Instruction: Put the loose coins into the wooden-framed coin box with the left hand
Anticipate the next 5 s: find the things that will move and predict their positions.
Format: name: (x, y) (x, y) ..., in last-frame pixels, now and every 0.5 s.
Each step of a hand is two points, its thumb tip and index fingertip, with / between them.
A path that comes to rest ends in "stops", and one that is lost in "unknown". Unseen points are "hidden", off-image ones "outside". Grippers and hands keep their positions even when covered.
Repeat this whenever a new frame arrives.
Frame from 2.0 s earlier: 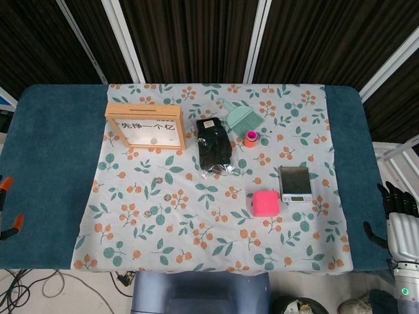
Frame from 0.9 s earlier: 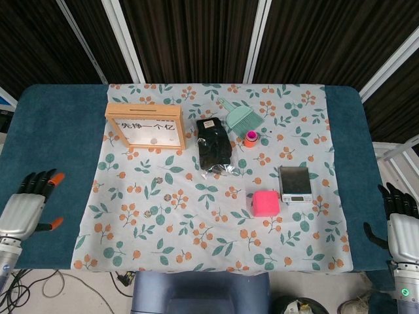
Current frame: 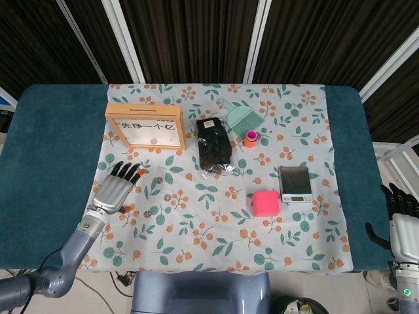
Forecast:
silver coin: (147, 214) (147, 214) (147, 214) (147, 214) (147, 214) (147, 214) (147, 214) hidden hidden (145, 146) (143, 98)
left hand: (130, 208)/(144, 170) (146, 212)/(163, 175) (149, 215)/(166, 180) (147, 216)/(165, 181) (148, 217)/(166, 183) (149, 215)/(163, 190) (148, 215)/(154, 203) (145, 213)/(149, 207) (145, 198)/(147, 195) (145, 147)/(145, 144) (144, 99)/(144, 96)

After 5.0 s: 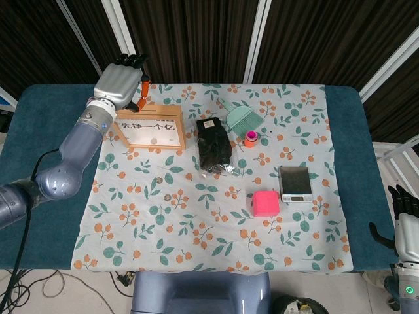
silver coin: (143, 98) (145, 105) (146, 109) (147, 110) (146, 110) (148, 108) (149, 108) hidden (164, 141) stops
left hand: (144, 99)/(144, 96) (146, 105)/(146, 102) (146, 110)/(147, 107) (148, 111)/(148, 107) (147, 111)/(148, 108) (148, 109)/(149, 106) (149, 107)/(150, 105) (148, 111)/(150, 102) (147, 118)/(150, 99) (120, 156)/(123, 133) (143, 191)/(155, 171)
right hand: (371, 223)/(389, 186) (374, 222)/(392, 185) (375, 222)/(393, 185) (375, 222)/(393, 186) (375, 222)/(393, 186) (375, 222)/(394, 186) (375, 223)/(394, 186) (376, 223)/(395, 186) (377, 222)/(396, 186) (380, 222)/(400, 186) (380, 222)/(402, 186)

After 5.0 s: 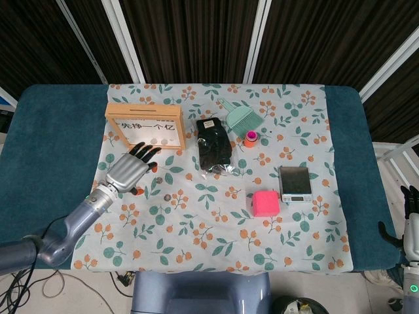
left hand: (143, 191)/(155, 171) (156, 187)/(170, 169) (158, 188)/(171, 170) (160, 185)/(172, 169) (160, 183)/(170, 168) (160, 183)/(169, 169) (158, 183)/(166, 171) (158, 183)/(165, 174) (158, 182)/(162, 176) (157, 182)/(160, 178) (178, 171)/(180, 168)

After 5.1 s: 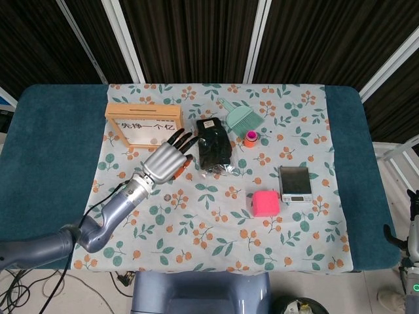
silver coin: hidden hidden (154, 101) (147, 104) (145, 107) (144, 107) (142, 108) (140, 109) (145, 120) (155, 139) (159, 141)
left hand: (183, 169)/(185, 166) (181, 111)/(183, 108) (158, 104)/(160, 100) (147, 106)/(148, 102) (144, 108)/(146, 105) (144, 108)/(146, 105) (141, 109)/(143, 106) (140, 110)/(142, 107) (139, 111)/(141, 106) (139, 112)/(141, 106) (144, 107)/(146, 99)

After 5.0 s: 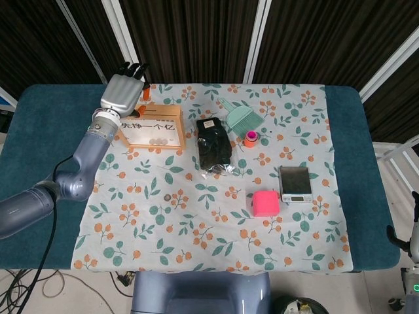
left hand: (144, 107)/(146, 99) (175, 126)/(177, 117) (172, 192)/(181, 178) (163, 202)/(172, 187) (163, 198)/(171, 182) (166, 199)/(174, 182) (165, 199)/(172, 183) (167, 201)/(174, 185) (168, 201)/(175, 186) (168, 201)/(172, 190) (168, 201)/(170, 195)

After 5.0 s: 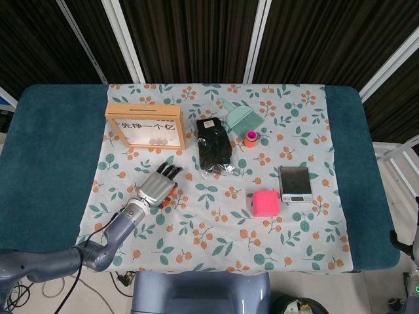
silver coin: (167, 198) (167, 198) (171, 196) (177, 172) (173, 140) (161, 113) (151, 107) (145, 107) stops
left hand: (168, 201)/(170, 195) (167, 199)/(169, 196) (171, 198)/(173, 194) (178, 173)/(178, 170) (174, 141)/(174, 138) (162, 114)/(162, 111) (152, 109)/(152, 105) (145, 108)/(145, 105) stops

